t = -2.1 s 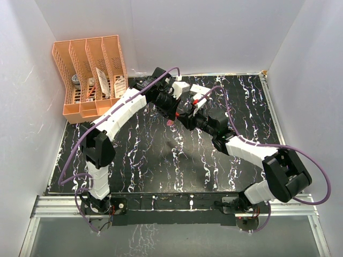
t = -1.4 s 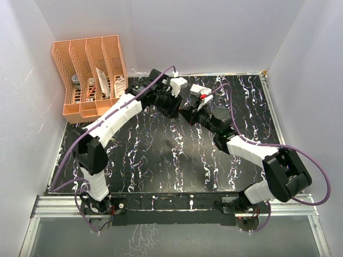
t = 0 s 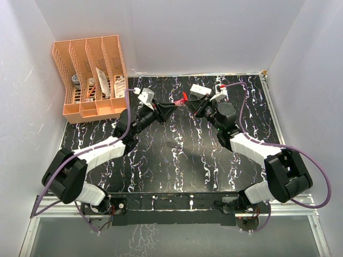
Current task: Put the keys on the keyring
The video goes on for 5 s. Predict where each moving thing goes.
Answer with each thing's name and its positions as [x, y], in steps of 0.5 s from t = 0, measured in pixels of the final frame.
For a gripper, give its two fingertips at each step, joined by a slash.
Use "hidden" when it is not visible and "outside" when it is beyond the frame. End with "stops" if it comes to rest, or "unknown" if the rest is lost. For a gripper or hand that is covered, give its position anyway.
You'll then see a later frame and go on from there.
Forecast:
robot's left gripper: [176, 105]/[177, 106] [179, 105]/[181, 106] [182, 106]/[183, 107] [183, 103]/[184, 104] [184, 103]/[184, 104] [183, 102]/[184, 102] [176, 101]/[181, 105] [177, 98]/[183, 103] [179, 98]/[184, 102] [179, 98]/[181, 99] [180, 98]/[180, 98]

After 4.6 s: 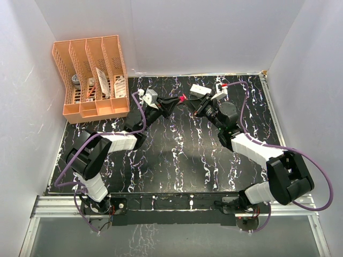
keyring with pink strap: [176, 99] [177, 99] [178, 100] [178, 100] [179, 101] [179, 101] [178, 101] [178, 103] [178, 104] stops

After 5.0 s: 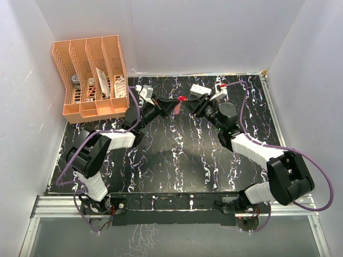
keyring with pink strap: [177, 107] [176, 102] [173, 108] [171, 116] [172, 116] [173, 117] [173, 119] [175, 121] [178, 125] [179, 129] [181, 130]
red-headed key: [183, 99] [183, 95] [182, 101] [180, 110] [181, 110] [182, 110] [182, 111] [183, 112] [184, 114] [185, 118] [185, 118]
robot's left gripper: [179, 100]/[179, 100] [177, 87]/[177, 87] [177, 105]/[178, 105] [176, 110]/[176, 110] [177, 109]/[177, 109] [179, 111]/[179, 111] [178, 112]/[179, 112] [179, 116]/[180, 116] [182, 121]/[182, 121] [183, 123]/[183, 123] [183, 125]/[183, 125]
robot's right gripper: [183, 101]/[186, 101] [189, 103]/[196, 101] [188, 108]/[196, 105] [183, 112]/[190, 108] [180, 115]/[187, 111] [180, 114]/[186, 111] [183, 112]/[185, 112] [184, 112]/[185, 112] [185, 116]/[187, 115] stops

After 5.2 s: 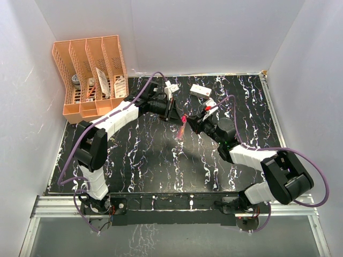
keyring with pink strap: [182, 129] [190, 114] [190, 113] [186, 110] [182, 110] [181, 112] stops
red-headed key: [185, 117] [193, 108] [192, 107] [188, 103] [186, 102] [185, 104] [184, 107] stops
robot's left gripper: [183, 125]/[183, 125] [177, 130]/[184, 131] [177, 117]/[183, 118] [171, 110]/[180, 110] [175, 110]/[184, 113] [167, 111]/[178, 118] [175, 107]/[185, 117] [179, 107]/[185, 114] [180, 110]/[185, 116] [182, 110]/[186, 114] [182, 108]/[186, 112]
robot's right gripper: [186, 116]/[187, 116] [194, 107]/[195, 107] [194, 107]/[195, 106] [189, 100]/[190, 100] [186, 103]/[187, 102] [185, 104]/[186, 104] [184, 107]/[185, 106] stops

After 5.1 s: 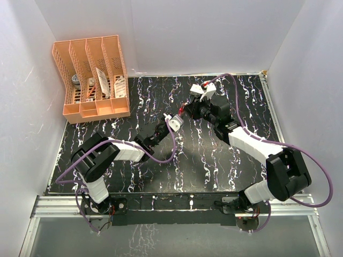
robot's left gripper: [182, 108]/[185, 112] [182, 108]/[184, 110] [182, 108]/[182, 108] [181, 107]/[181, 107] [182, 104]/[182, 104] [181, 104]/[181, 104] [179, 100]/[179, 101] stops

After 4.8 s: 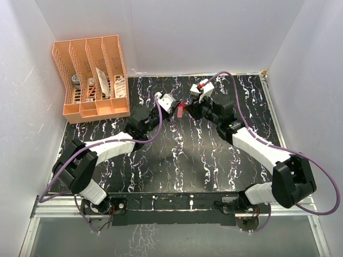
keyring with pink strap: [180, 110] [179, 111] [180, 112] [183, 111] [186, 108] [191, 115] hidden hidden [173, 119] [176, 121] [163, 126]
robot's left gripper: [180, 100]/[180, 101] [181, 101]/[181, 101] [180, 105]/[181, 105] [170, 104]/[177, 109] [161, 99]/[168, 103] [157, 99]/[165, 103] [133, 96]/[143, 97] [130, 98]/[140, 98] [129, 98]/[139, 98] [128, 98]/[138, 98] [113, 98]/[127, 95]
robot's right gripper: [185, 107]/[186, 106] [185, 108]/[186, 107] [187, 106]/[188, 106] [189, 96]/[190, 96] [188, 99]/[189, 98] [195, 104]/[196, 104] [180, 106]/[181, 105] [198, 104]/[199, 103] [189, 107]/[190, 106] [186, 110]/[187, 109] [166, 118]/[167, 117]

